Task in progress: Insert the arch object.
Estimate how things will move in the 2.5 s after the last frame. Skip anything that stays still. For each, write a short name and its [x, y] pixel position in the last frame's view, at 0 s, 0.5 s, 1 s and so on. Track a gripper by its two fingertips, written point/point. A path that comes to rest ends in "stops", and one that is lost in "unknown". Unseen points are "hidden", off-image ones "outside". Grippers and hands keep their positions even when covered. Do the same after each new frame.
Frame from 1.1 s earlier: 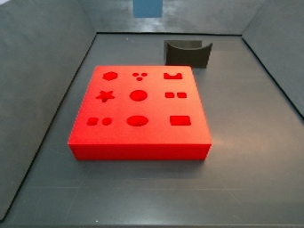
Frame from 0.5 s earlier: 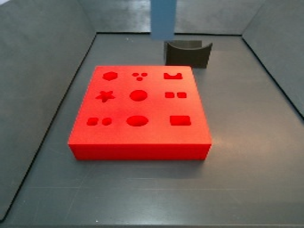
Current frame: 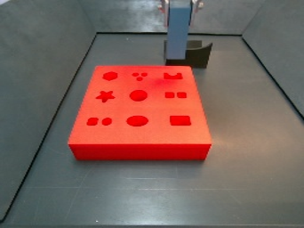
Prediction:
blue arch peg: [178, 31] [178, 44] [177, 51] [175, 55] [174, 58] [177, 67]
robot gripper: [166, 26]/[191, 26] [167, 39]/[191, 39] [166, 45]/[190, 45] [164, 50]/[188, 50] [163, 54]/[186, 54] [166, 65]/[189, 66]

